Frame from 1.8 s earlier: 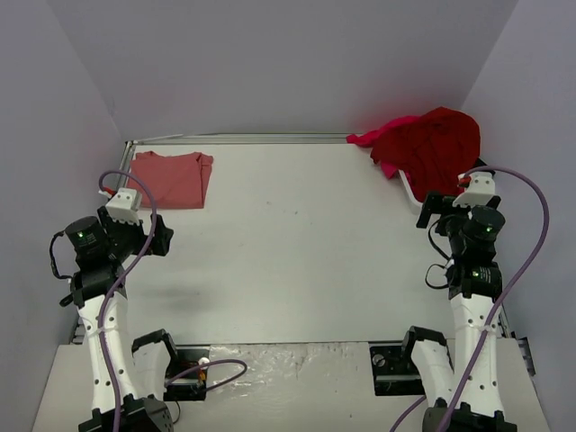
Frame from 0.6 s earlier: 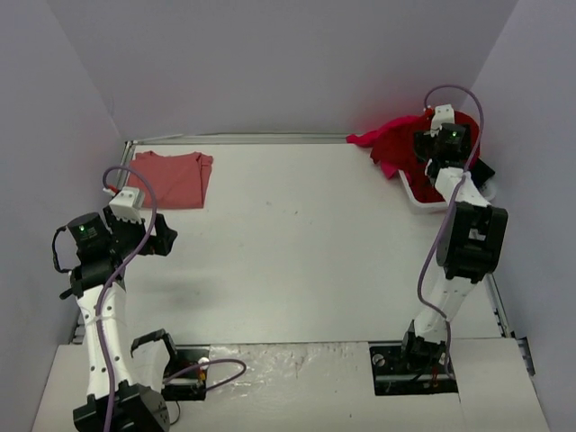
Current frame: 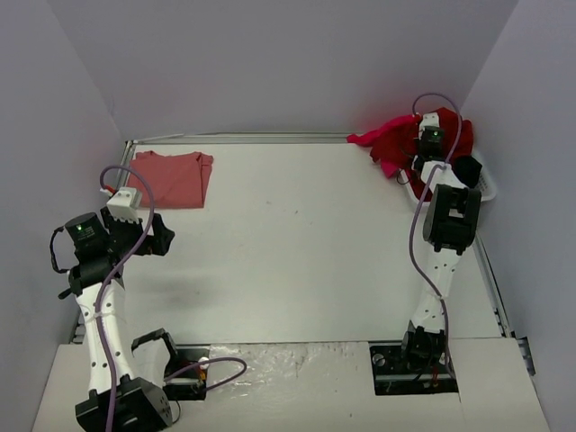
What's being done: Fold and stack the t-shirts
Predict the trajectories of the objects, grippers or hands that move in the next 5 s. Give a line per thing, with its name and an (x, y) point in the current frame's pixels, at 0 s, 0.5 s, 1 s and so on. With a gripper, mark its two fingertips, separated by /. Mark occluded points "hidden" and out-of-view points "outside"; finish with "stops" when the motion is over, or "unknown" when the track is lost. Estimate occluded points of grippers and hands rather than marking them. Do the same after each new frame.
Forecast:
dark red t-shirt: (426, 150) (427, 160) (427, 158) (370, 189) (282, 239) (277, 241) (277, 241) (283, 236) (290, 229) (303, 230) (303, 231)
bright pink t-shirt: (417, 156) (416, 167) stops
black garment: (466, 172) (473, 182) hidden hidden (472, 180) stops
left gripper: (175, 234)/(159, 214) (175, 233)/(159, 216) (175, 234)/(159, 217) (177, 234)/(160, 217) (179, 235)/(160, 218) (198, 239)/(179, 213) (199, 239)/(184, 213) (206, 241)/(192, 211) (216, 242)/(202, 208) (250, 245)/(240, 207) (261, 244)/(257, 228)
right gripper: (419, 160)/(428, 162) (427, 146)/(431, 148) (433, 133)/(436, 136) (405, 164)/(413, 161) (358, 219)/(375, 206) (346, 238)/(365, 225) (330, 241)/(341, 234) (333, 226)/(340, 223) (342, 207)/(346, 206) (349, 213)/(354, 212) (350, 221)/(354, 219)

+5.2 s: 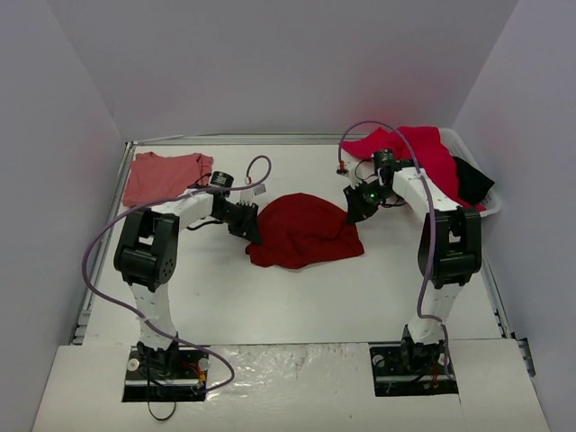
left gripper: (261, 243)/(259, 239) (252, 264)/(256, 250) (241, 293)/(252, 267) (242, 270)/(245, 242) (215, 246)/(203, 213) (205, 249)/(188, 212) (206, 254)/(189, 216) (207, 257)/(190, 218) (214, 260)/(202, 222) (231, 267)/(234, 234) (247, 270)/(261, 242)
right gripper: (350, 222)/(355, 220) (359, 222)/(369, 218) (369, 221)/(386, 215) (361, 204)/(379, 196) (305, 203)/(321, 190) (285, 198)/(302, 182) (301, 187)/(316, 175) (353, 192)/(370, 183) (360, 193)/(368, 189) (363, 188)/(367, 186) (363, 190)/(367, 188)

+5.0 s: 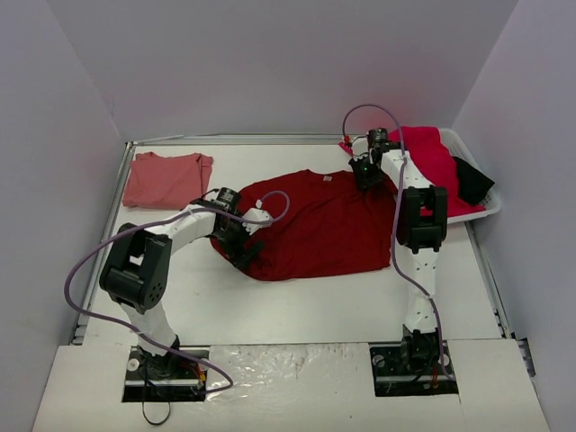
dark red t-shirt: (313, 226) (316, 209) (319, 192) (313, 199) (305, 207) (307, 212) (310, 218) (313, 223) stops
bright pink t-shirt: (420, 166) (423, 167) (427, 168) (428, 175) (430, 181) stops
white laundry basket: (445, 177) (449, 180) (453, 183) (453, 186) (453, 190) stops
black garment: (472, 180) (477, 184) (483, 187) (484, 191) (481, 194) stops
left gripper: (248, 270)/(263, 243) (223, 221)/(232, 205) (198, 171)/(201, 167) (191, 187)/(195, 182) (184, 203)/(190, 198) (186, 197)/(191, 192) (188, 191)/(193, 186) (191, 187)/(199, 179) (203, 211)/(227, 185) (194, 240)/(220, 223) (194, 228)/(211, 216)
right gripper: (363, 190)/(367, 188) (377, 191)/(382, 189) (392, 192)/(397, 191) (388, 198)/(393, 197) (381, 207)/(385, 205) (382, 205)/(386, 203) (384, 201)/(389, 199) (386, 197)/(391, 196) (381, 195)/(389, 192) (379, 200)/(393, 193) (378, 202)/(394, 194)

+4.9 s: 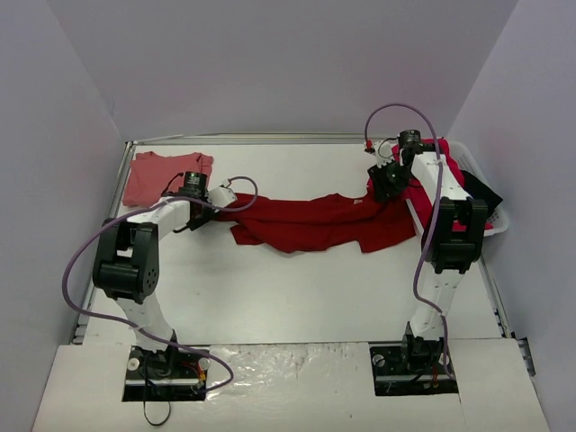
dark red t-shirt: (315, 221) (315, 221) (308, 221) (306, 222) (306, 222) (305, 223) (305, 222) (302, 223) stops
left gripper: (194, 229)/(214, 216) (193, 222)/(203, 216) (180, 206)/(186, 202) (184, 220)/(190, 215) (184, 219)/(190, 214) (183, 219)/(191, 213) (180, 215)/(196, 199) (189, 246)/(209, 225) (216, 266)/(238, 255) (233, 263)/(248, 256) (238, 259)/(246, 255)
right gripper: (378, 202)/(393, 194) (377, 204)/(394, 194) (380, 195)/(400, 183) (389, 248)/(408, 232) (384, 253)/(405, 236) (384, 245)/(399, 235) (388, 242)/(393, 239) stops

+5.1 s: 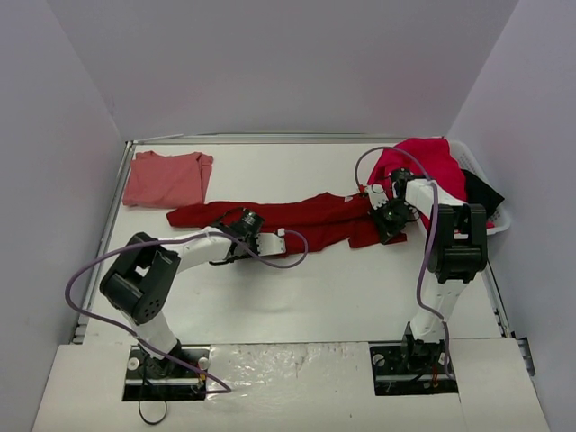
dark red t-shirt: (299, 223) (283, 225) (287, 236) (288, 239) (281, 244) (274, 255) stops
left gripper: (239, 258)/(245, 255) (213, 226)/(217, 222) (206, 226)/(211, 222) (190, 236)/(195, 231) (171, 262)/(187, 253) (174, 288)/(202, 276) (205, 279)/(231, 270) (225, 289)/(253, 284) (237, 298)/(269, 296) (240, 303)/(274, 299) (244, 302)/(270, 298)
right gripper: (385, 243)/(390, 240) (389, 211)/(393, 212) (397, 209)/(402, 211) (403, 213)/(407, 215) (403, 214)/(408, 216) (402, 217)/(406, 218) (401, 221)/(405, 222) (398, 225)/(403, 226) (396, 228)/(401, 228) stops

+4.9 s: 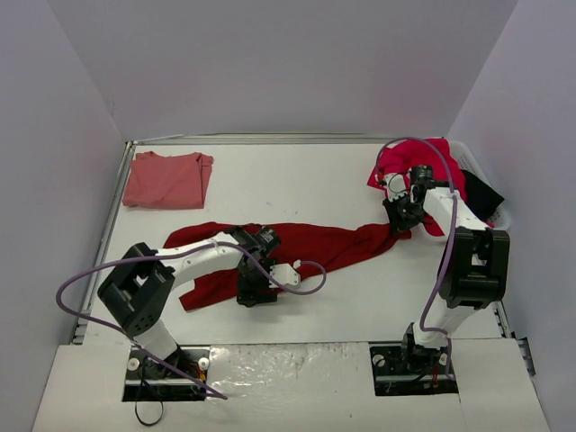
dark red t-shirt: (274, 257) (274, 257) (280, 233) (291, 220) (305, 216) (312, 205) (313, 190) (315, 174) (307, 221) (305, 234) (305, 234)
left gripper: (242, 305)/(275, 301) (249, 293)/(257, 291) (219, 228)/(225, 224) (191, 193)/(195, 189) (164, 182)/(168, 177) (158, 185)/(161, 180) (168, 200)/(172, 195) (178, 215)/(182, 210) (177, 267)/(202, 238) (195, 253)/(215, 223) (199, 244)/(216, 214)
right gripper: (393, 230)/(398, 230) (394, 233)/(399, 233) (402, 180)/(407, 182) (419, 155)/(424, 157) (442, 151)/(447, 154) (448, 159)/(453, 163) (440, 178)/(445, 183) (432, 196)/(437, 203) (421, 230)/(440, 227) (385, 207)/(403, 204) (345, 184)/(360, 178)

